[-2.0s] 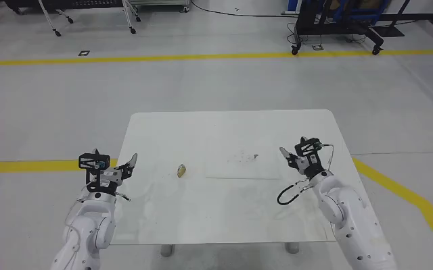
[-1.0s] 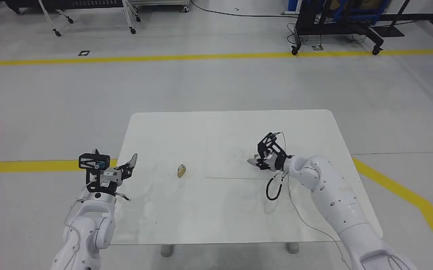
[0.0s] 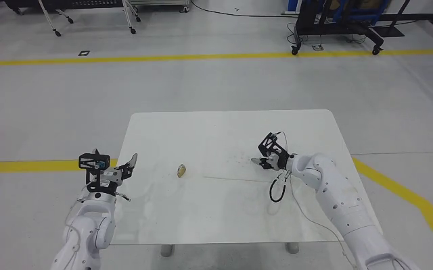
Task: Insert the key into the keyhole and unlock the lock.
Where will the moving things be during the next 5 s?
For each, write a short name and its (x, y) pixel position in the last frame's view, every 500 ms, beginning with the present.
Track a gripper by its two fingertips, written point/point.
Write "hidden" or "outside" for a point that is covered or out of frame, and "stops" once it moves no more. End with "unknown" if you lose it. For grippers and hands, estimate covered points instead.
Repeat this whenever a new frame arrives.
small silver key: (255, 159) (255, 160) (256, 161) (257, 163) (254, 160) (236, 148) (232, 145) (226, 146) (219, 151) (217, 150) (215, 151)
white sheet of paper: (242, 161) (242, 161) (242, 162) (244, 166) (247, 170) stops
robot's left gripper: (97, 151)/(140, 155) (97, 151)/(140, 155) (97, 151)/(140, 155) (97, 151)/(140, 155) (97, 151)/(140, 155) (97, 151)/(140, 155) (117, 143)/(157, 152) (197, 147)/(192, 136) (208, 149)/(210, 146) (214, 153)/(215, 152) (213, 152)/(215, 152)
robot's right gripper: (251, 161)/(260, 149) (250, 164)/(256, 154) (255, 157)/(255, 156) (257, 162)/(257, 161) (256, 162)/(257, 161) (237, 145)/(237, 145) (235, 144)/(235, 143) (229, 140)/(229, 140) (222, 148)/(222, 148) (219, 146)/(219, 146) (217, 147)/(217, 147)

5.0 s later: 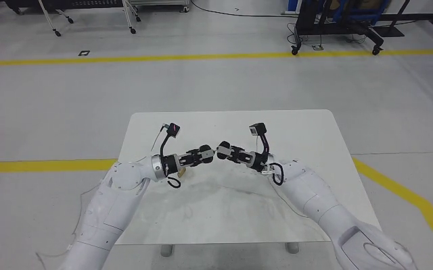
small silver key: (215, 151) (214, 150) (213, 161) (214, 171) (215, 175) (216, 175) (227, 164) (248, 144) stops
robot's left gripper: (213, 152)/(215, 152) (214, 153)/(214, 153) (210, 157)/(210, 157) (214, 172)/(214, 172) (215, 176)/(215, 176) (216, 177)/(216, 177) (204, 160)/(211, 166) (167, 144)/(191, 166) (166, 153)/(189, 177) (176, 159)/(187, 171) (181, 163)/(187, 171)
robot's right gripper: (217, 147)/(217, 147) (216, 149)/(216, 149) (224, 156)/(223, 152) (222, 170)/(221, 167) (220, 175)/(219, 173) (217, 177)/(217, 177) (226, 164)/(226, 164) (250, 144)/(250, 144) stops

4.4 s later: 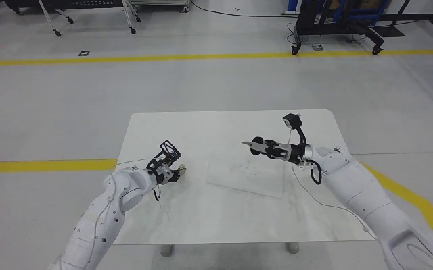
small silver key: (248, 144) (248, 144) (248, 144) (247, 143) (246, 138) (242, 134) (226, 139) (215, 143) (213, 143) (213, 141) (215, 137)
brass padlock: (181, 170) (182, 166) (182, 161) (185, 155) (194, 145) (200, 136) (197, 129) (200, 133) (203, 136) stops
robot's left gripper: (175, 158)/(187, 171) (180, 162)/(188, 172) (184, 167)/(184, 167) (184, 150)/(185, 150) (188, 150)/(188, 150) (198, 127)/(198, 126) (195, 124)/(195, 123) (198, 127)/(198, 127) (205, 136)/(204, 135) (203, 131)/(203, 130) (201, 127)/(201, 126)
robot's right gripper: (250, 144)/(250, 144) (250, 144)/(250, 144) (250, 144)/(250, 144) (250, 144)/(250, 144) (250, 144)/(250, 144) (246, 131)/(246, 131) (234, 136)/(234, 136) (215, 148)/(215, 148) (216, 144)/(216, 144) (217, 143)/(217, 143) (219, 134)/(219, 134)

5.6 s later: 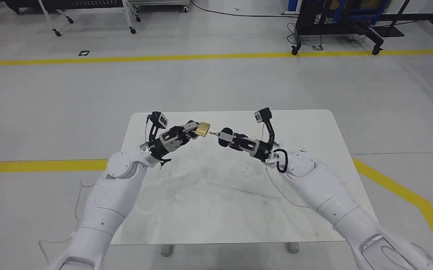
small silver key: (215, 134) (216, 134) (216, 134) (215, 137) (216, 134) (215, 132) (207, 138) (206, 135) stops
brass padlock: (201, 128) (203, 131) (203, 131) (198, 134) (194, 135) (193, 131) (193, 127) (194, 128) (194, 128) (194, 128) (198, 134)
robot's left gripper: (198, 123)/(198, 123) (200, 126)/(200, 125) (200, 125)/(200, 125) (203, 128)/(203, 128) (200, 125)/(200, 125) (201, 125)/(201, 124) (199, 119)/(199, 119) (200, 121)/(200, 121) (199, 121)/(199, 121) (199, 122)/(199, 121) (206, 129)/(206, 129)
robot's right gripper: (218, 134)/(218, 134) (219, 134)/(219, 134) (219, 134)/(219, 134) (218, 135)/(218, 135) (220, 131)/(220, 131) (217, 130)/(217, 130) (210, 135)/(210, 135) (206, 134)/(207, 134) (207, 129)/(207, 129) (204, 129)/(205, 129) (199, 134)/(199, 134)

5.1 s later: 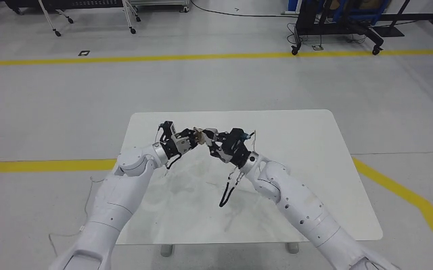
small silver key: (204, 133) (207, 134) (212, 134) (212, 137) (211, 139) (209, 139) (208, 138) (206, 138) stops
robot's left gripper: (206, 130)/(206, 130) (208, 132)/(208, 132) (207, 131)/(207, 131) (205, 128)/(205, 128) (200, 121)/(200, 120) (199, 120)/(199, 120) (200, 121)/(200, 121) stops
robot's right gripper: (201, 132)/(201, 132) (203, 137)/(204, 137) (212, 134)/(213, 134) (210, 139)/(210, 139) (214, 142)/(214, 142) (208, 143)/(208, 143) (208, 139)/(208, 139) (208, 139)/(208, 139) (206, 140)/(206, 139) (203, 140)/(203, 140) (202, 140)/(205, 138)

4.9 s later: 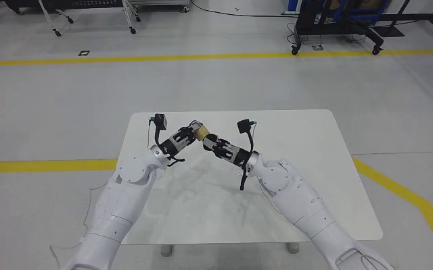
small silver key: (204, 138) (203, 137) (202, 136) (203, 136) (204, 135) (204, 136) (202, 138) (201, 137) (202, 138) (203, 138) (198, 147)
robot's left gripper: (203, 124)/(203, 124) (200, 122)/(200, 122) (199, 120)/(199, 120) (200, 121)/(200, 120) (201, 121)/(201, 121) (199, 119)/(199, 119) (199, 121)/(199, 121) (197, 118)/(197, 118) (199, 120)/(198, 120) stops
robot's right gripper: (203, 139)/(203, 139) (202, 144)/(212, 138) (209, 135)/(206, 143) (206, 137)/(205, 139) (205, 136)/(204, 138) (209, 132)/(209, 132) (210, 132)/(210, 132) (207, 136)/(203, 141) (203, 134)/(200, 139) (203, 134)/(203, 135) (228, 118)/(218, 132)

